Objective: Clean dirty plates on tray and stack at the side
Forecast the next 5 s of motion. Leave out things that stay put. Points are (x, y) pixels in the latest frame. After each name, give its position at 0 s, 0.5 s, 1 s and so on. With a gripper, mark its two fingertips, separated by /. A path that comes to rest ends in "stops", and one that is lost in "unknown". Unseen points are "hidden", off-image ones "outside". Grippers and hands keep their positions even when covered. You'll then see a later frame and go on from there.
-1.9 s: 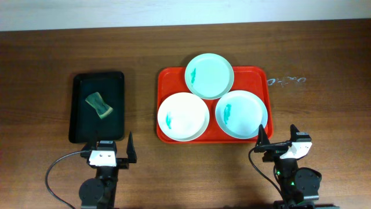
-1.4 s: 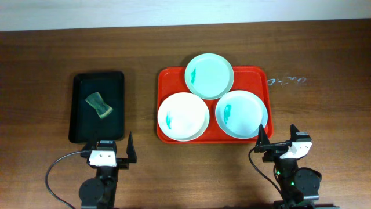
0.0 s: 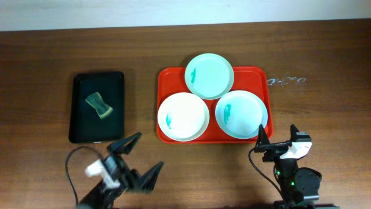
green and yellow sponge: (99, 105) (99, 105) (99, 105) (99, 105) (100, 105) (102, 107) (100, 108) (97, 92) (125, 92) (188, 120) (185, 119)
robot's left gripper: (140, 133)/(160, 159) (98, 96)/(134, 106) (75, 103)/(96, 80) (89, 96)/(103, 83) (94, 99)/(97, 97) (105, 113)/(109, 110) (100, 109)/(101, 108) (88, 79)/(88, 79) (126, 79)/(126, 79) (184, 120)/(192, 119) (114, 99)/(143, 87)

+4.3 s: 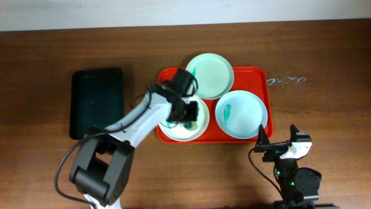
green and yellow sponge: (190, 120) (187, 119) (185, 119) (185, 119) (185, 119) (185, 119) (186, 119) (187, 119) (185, 123) (170, 113) (181, 112)
robot's left gripper: (192, 118)/(192, 118) (163, 96)/(188, 90) (107, 110)/(136, 98) (109, 111)/(139, 99) (113, 111)/(142, 99) (116, 109)/(140, 99) (154, 112)/(170, 108) (178, 122)/(191, 121) (186, 122)/(187, 122) (160, 115)/(160, 115) (184, 107)/(184, 107)
robot's right gripper: (262, 126)/(290, 125) (262, 126)/(291, 125) (242, 137)/(257, 127) (267, 106)/(293, 111) (206, 108)/(215, 109) (203, 115)/(212, 114) (207, 116)/(212, 115) stops

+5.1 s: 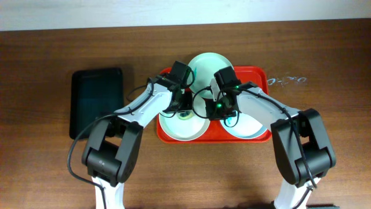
green and yellow sponge: (185, 112) (182, 119) (171, 118) (135, 105) (99, 98) (95, 98) (96, 98) (105, 94) (111, 92) (113, 92) (115, 92)
white plate: (184, 116) (184, 116) (184, 117) (186, 99) (189, 73) (216, 65) (272, 69) (290, 77) stops
light green plate: (210, 75) (210, 75) (210, 75) (209, 75) (209, 75) (209, 75) (209, 75) (209, 75) (208, 75) (205, 76) (197, 83)
robot's left gripper: (184, 108)/(184, 108) (166, 100)/(166, 100) (168, 121)/(168, 121) (143, 90)/(143, 90) (90, 96)/(90, 96) (91, 96)/(91, 96) (93, 95)/(93, 95) (95, 93)/(95, 93) (111, 89)/(111, 89) stops
robot's right gripper: (207, 116)/(210, 116) (207, 117)/(209, 116) (207, 117)/(209, 116) (217, 104)/(217, 104) (199, 57)/(199, 57) (216, 60)/(216, 60) (313, 78)/(314, 78) (309, 46)/(323, 53) (229, 69)/(242, 68) (228, 73)/(235, 73) (218, 80)/(218, 80)

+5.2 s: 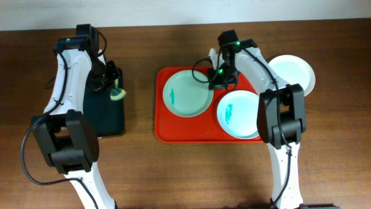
green and yellow sponge: (117, 91) (155, 94) (170, 100) (166, 105) (166, 103) (159, 99) (115, 90) (91, 90) stops
light green plate: (188, 93) (183, 103) (184, 101) (183, 100) (183, 98) (184, 96) (191, 82) (198, 67) (240, 70) (296, 71) (293, 73)
robot's left gripper: (115, 88)/(115, 88) (161, 89)/(161, 89) (182, 101)/(182, 101) (161, 103)/(161, 103) (171, 92)/(171, 92) (159, 101)/(159, 101) (101, 81)/(101, 81) (87, 85)/(87, 85) stops
robot's right gripper: (209, 89)/(209, 89) (204, 95)/(205, 95) (206, 94)/(206, 94) (204, 94)/(205, 94) (206, 92)/(206, 92) (204, 92)/(204, 92) (214, 66)/(214, 65) (195, 56)/(195, 56) (277, 65)/(277, 65) (313, 78)/(319, 84) (259, 78)/(277, 79)

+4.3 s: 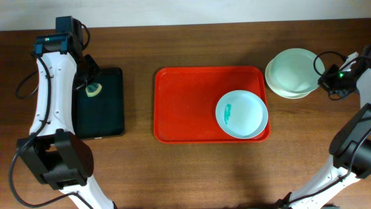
green and yellow sponge: (93, 89) (93, 89) (93, 89) (94, 89) (94, 88) (99, 87) (151, 91) (191, 110) (192, 103) (177, 104) (189, 104)
light green plate: (297, 71) (294, 73) (291, 75) stops
light blue plate: (242, 114) (242, 114) (242, 114) (242, 114) (238, 114) (232, 114) (224, 112) (198, 105) (196, 105) (193, 105) (192, 106)
robot's left gripper: (88, 84)/(88, 84) (88, 84)/(88, 84) (88, 84)/(88, 84) (89, 84)/(89, 84) (90, 83)/(90, 83) (94, 81)/(94, 81) (152, 86)/(152, 86) (191, 105)/(191, 105) (193, 97)/(193, 97) (174, 104)/(174, 104) (192, 98)/(192, 98)
robot's right gripper: (318, 82)/(318, 82) (291, 74)/(307, 84) (250, 103)/(269, 98) (252, 116)/(270, 114) (255, 117)/(263, 116) (249, 115)/(259, 115) (243, 108)/(246, 108) (220, 105)/(220, 105) (219, 104)/(219, 104) (217, 105)/(217, 105) (215, 105)/(215, 105)

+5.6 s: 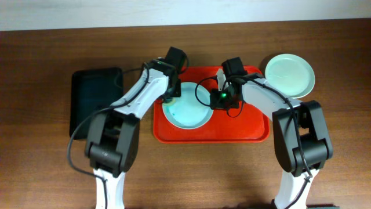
green and yellow sponge: (169, 99) (119, 106) (102, 113) (97, 110) (97, 110) (97, 110) (97, 110) (99, 110) (101, 111) (148, 98) (170, 114)
light blue plate: (188, 106) (190, 107) (192, 106) (197, 94) (194, 79) (198, 91) (192, 106) (192, 106) (192, 106) (182, 107) (181, 106)
robot's left gripper: (166, 94)/(166, 94) (97, 93)/(97, 93) (97, 115)/(105, 109) (80, 86)/(101, 68) (80, 86)/(102, 68) (80, 86)/(102, 68) (82, 92)/(104, 73) (95, 110)/(100, 105) (97, 107)/(97, 107) (147, 91)/(147, 91) (173, 112)/(173, 112)
robot's right gripper: (212, 106)/(212, 106) (214, 106)/(214, 106) (214, 106)/(214, 106) (222, 82)/(222, 82) (197, 68)/(198, 68) (222, 88)/(222, 88) (214, 101)/(214, 101) (214, 102)/(214, 102) (213, 102)/(213, 102) (203, 102)/(204, 102) (203, 102)/(203, 102)

